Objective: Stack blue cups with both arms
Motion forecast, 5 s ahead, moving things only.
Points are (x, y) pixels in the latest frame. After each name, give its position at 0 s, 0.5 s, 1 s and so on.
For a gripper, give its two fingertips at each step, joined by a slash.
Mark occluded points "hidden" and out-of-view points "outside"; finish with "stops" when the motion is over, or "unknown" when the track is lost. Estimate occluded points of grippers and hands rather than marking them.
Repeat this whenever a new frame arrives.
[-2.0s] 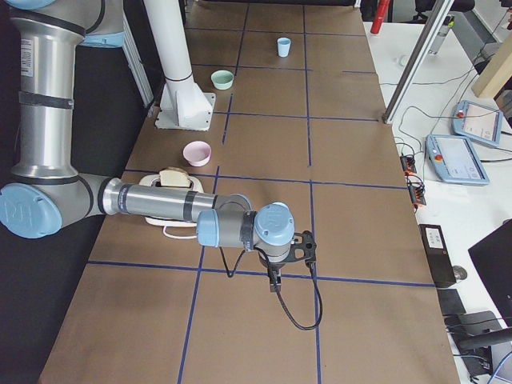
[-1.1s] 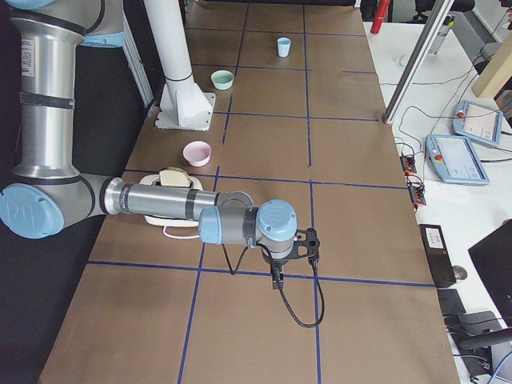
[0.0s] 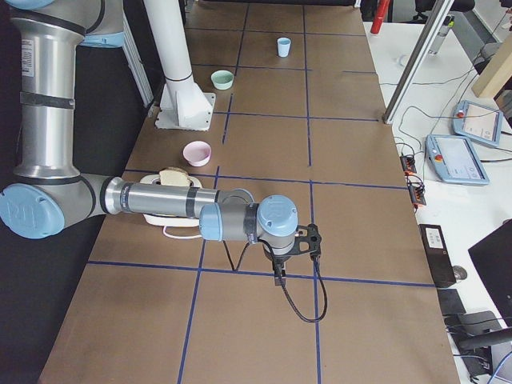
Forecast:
light blue cup: (283, 47) (283, 47) (283, 47) (283, 47) (282, 47) (281, 47) (284, 49) (289, 52) (285, 75) (278, 103) (278, 108)
robot's left gripper: outside outside/(283, 3) (285, 11)/(286, 17) (279, 31)/(281, 37) (276, 40)/(278, 47) (276, 45)/(276, 48) (277, 45)/(277, 45) (286, 46)/(286, 46) (273, 77)/(273, 78) (271, 101)/(272, 101) (271, 107)/(271, 108)
robot's right gripper: (278, 248)/(280, 277) (281, 241)/(284, 270) (282, 235)/(287, 264) (282, 236)/(286, 264) (282, 235)/(286, 263) (282, 235)/(286, 264) (282, 234)/(286, 263) (282, 233)/(286, 262) (285, 207)/(286, 234) (289, 183)/(288, 207) (293, 177)/(292, 200)

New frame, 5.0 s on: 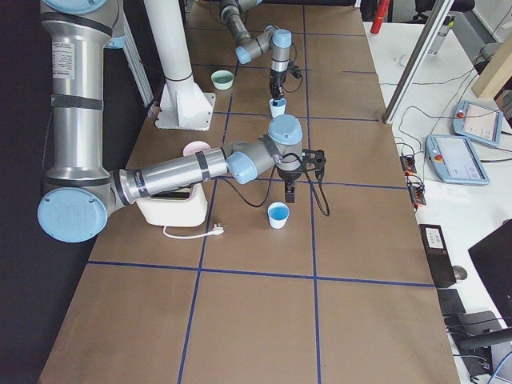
light blue cup: (278, 215) (278, 215) (278, 215) (278, 215) (278, 215) (282, 202) (289, 177) (296, 151) (296, 128) (286, 105) (279, 93)
robot's left gripper: (271, 107)/(271, 108) (269, 101)/(273, 106) (270, 76)/(277, 83) (272, 69)/(280, 75) (272, 68)/(280, 74) (273, 67)/(281, 73) (275, 65)/(283, 71) (276, 49)/(281, 56) (282, 31)/(282, 40) (285, 21)/(283, 30) (285, 20)/(284, 29)
robot's right gripper: (293, 177)/(292, 200) (292, 179)/(291, 202) (285, 192)/(283, 214) (275, 216)/(273, 238) (273, 221)/(272, 242) (275, 220)/(274, 236) (277, 214)/(277, 216) (291, 174)/(291, 175) (300, 123)/(299, 123) (286, 101)/(286, 102) (277, 96)/(276, 97)

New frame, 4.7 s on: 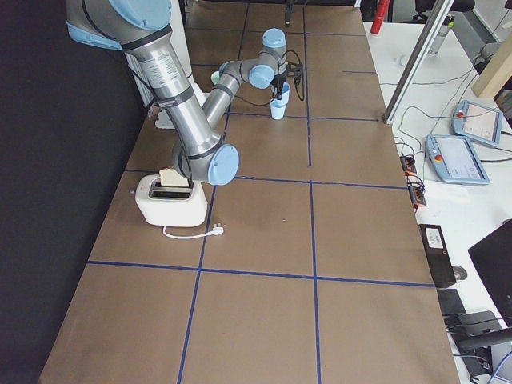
light blue cup: (282, 94) (277, 91) (277, 96) (277, 102) stops
robot's left gripper: (285, 20)/(283, 30) (285, 19)/(284, 29) (285, 19)/(284, 29) (285, 19)/(284, 29) (286, 16)/(285, 26) (291, 4)/(289, 13) outside outside/(284, 1) stops
robot's right gripper: (279, 99)/(279, 99) (275, 95)/(275, 96) (275, 98)/(275, 98) (277, 95)/(275, 101) (283, 89)/(280, 104) (286, 103)/(285, 119) (293, 142)/(297, 161) (298, 188)/(307, 210) (295, 208)/(304, 232) (280, 234)/(283, 261) (278, 254)/(281, 283)

